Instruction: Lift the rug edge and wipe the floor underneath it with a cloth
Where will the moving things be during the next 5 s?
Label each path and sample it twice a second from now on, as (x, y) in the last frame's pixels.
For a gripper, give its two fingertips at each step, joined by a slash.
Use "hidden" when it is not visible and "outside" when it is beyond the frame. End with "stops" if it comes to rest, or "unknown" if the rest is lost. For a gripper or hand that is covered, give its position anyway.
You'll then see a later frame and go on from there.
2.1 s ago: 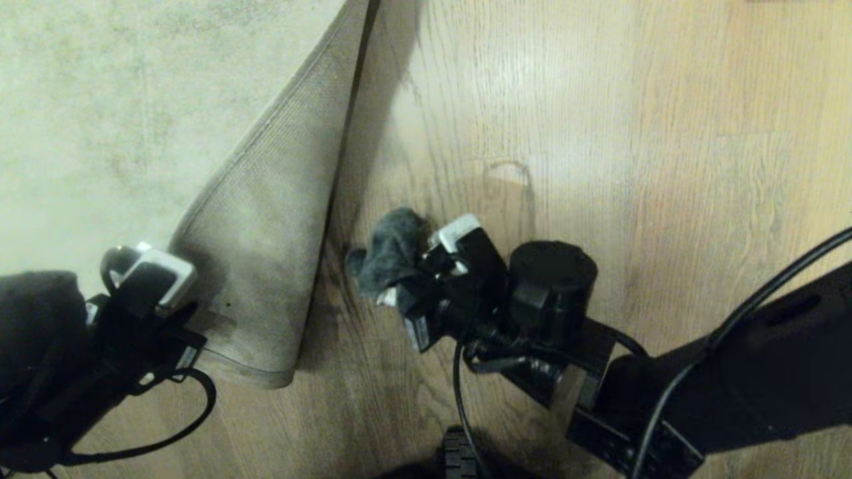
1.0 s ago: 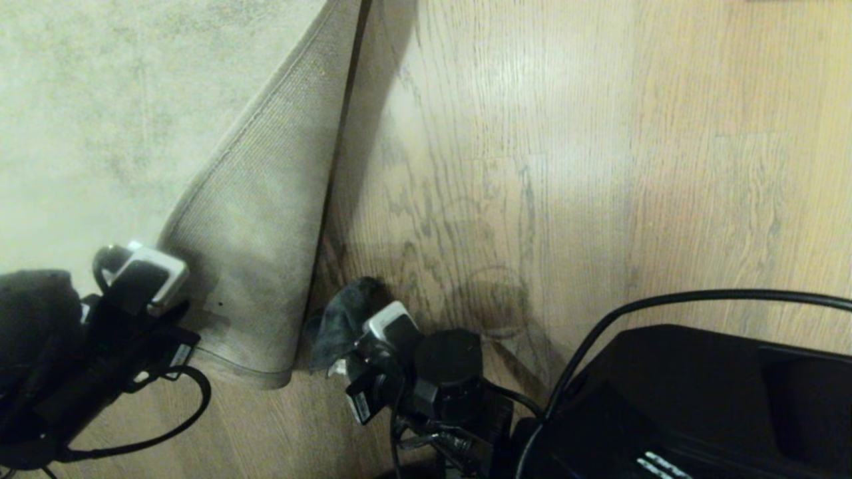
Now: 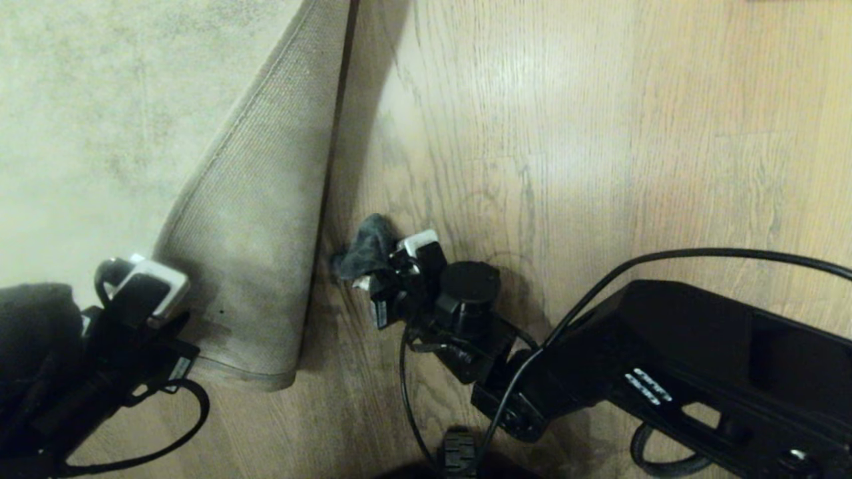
dark grey cloth: (365, 251) (403, 228) (402, 251) (383, 298) (364, 320) (356, 292) (360, 254) (371, 222) (393, 233) (397, 286) (367, 321)
robot's right gripper: (370, 262)/(373, 261) (406, 221)/(409, 220) (442, 274)/(445, 273) (401, 332)/(404, 330) (360, 342)/(363, 340) (354, 298)/(357, 297) (361, 265)/(364, 264) (368, 225)/(371, 224) (411, 242)/(414, 240) (403, 310)/(406, 308) (366, 340)/(369, 338)

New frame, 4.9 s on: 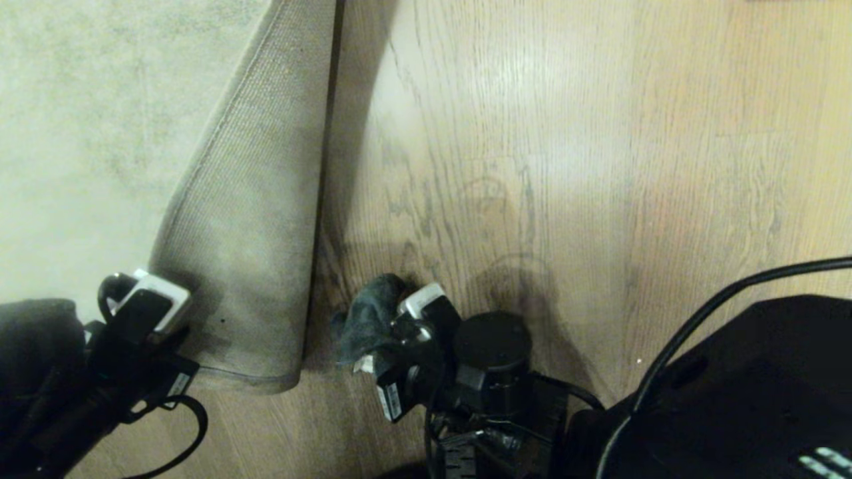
dark grey cloth: (369, 322) (354, 314) (339, 307) (347, 288) (353, 269) (359, 249) (370, 218) (389, 223) (374, 285) (355, 321) (345, 326)
robot's left gripper: (183, 357)/(189, 360) (182, 362)/(188, 365) (182, 367)/(188, 369) (182, 367)/(188, 370) (181, 368)/(188, 371) (181, 370)/(188, 373) stops
robot's right gripper: (370, 339)/(373, 337) (351, 345)/(354, 343) (330, 324)/(333, 322) (351, 301)/(354, 300) (358, 281)/(361, 280) (371, 252)/(374, 251) (377, 218)/(380, 217) (397, 221)/(400, 220) (372, 306)/(375, 304) (359, 365)/(362, 363) (342, 367)/(345, 365)

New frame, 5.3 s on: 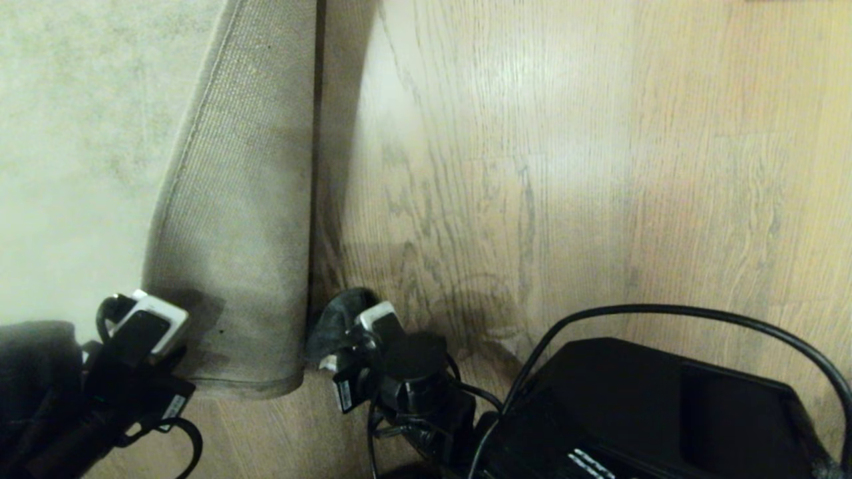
dark grey cloth: (339, 329) (343, 302) (346, 278) (347, 266) (361, 242) (375, 218) (420, 207) (510, 202) (606, 207) (710, 250) (798, 302)
robot's right gripper: (335, 342)/(338, 340) (347, 307)/(350, 305) (349, 287)/(351, 286) (350, 270)/(353, 269) (360, 243)/(363, 242) (379, 208)/(382, 208) (436, 197)/(438, 197) (530, 192)/(533, 192) (629, 193)/(633, 193) (726, 221)/(730, 221) (844, 304)/(850, 304)

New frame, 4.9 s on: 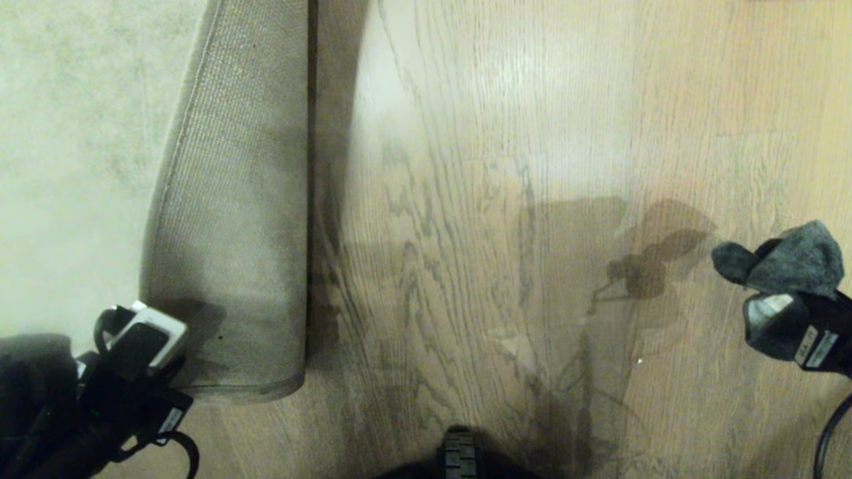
dark grey cloth: (787, 282) (828, 358) (831, 423) (821, 440) (815, 446) (817, 421) stops
robot's left gripper: (177, 389)/(183, 392) (177, 388)/(183, 391) (175, 391)/(181, 394) (172, 397)/(179, 400) (172, 402)/(178, 405) (172, 405)/(178, 408) (173, 406)/(179, 409) (171, 403)/(178, 406) (165, 396)/(172, 399) (163, 388)/(170, 390) (158, 379)/(179, 387)
robot's right gripper: (816, 285)/(821, 285) outside outside outside outside outside stops

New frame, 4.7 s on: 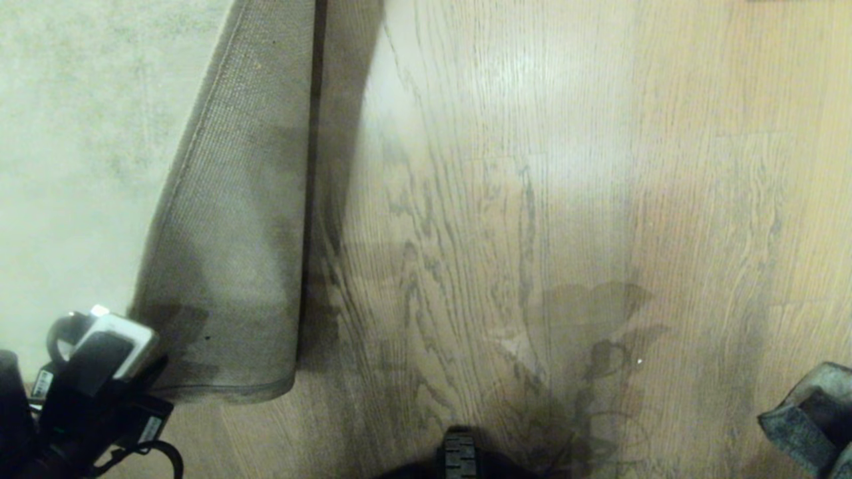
light grey rug: (154, 192) (188, 188) (228, 186) stops
robot's left gripper: (164, 385)/(171, 388) (151, 372)/(189, 387) (138, 340)/(206, 365) (132, 342)/(211, 371) (150, 367)/(205, 389) (196, 397)/(198, 397) (250, 390)/(251, 391) (363, 341)/(364, 342) (415, 345)/(416, 345) (417, 346)/(418, 346) (406, 323)/(407, 324)

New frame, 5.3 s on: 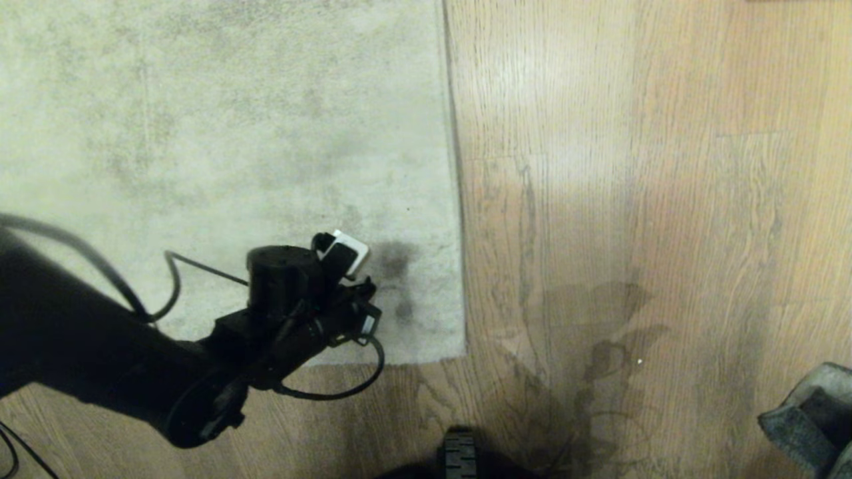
robot's left gripper: (373, 312)/(375, 313) (255, 347)/(257, 348) (169, 416)/(171, 416) outside outside outside outside stops

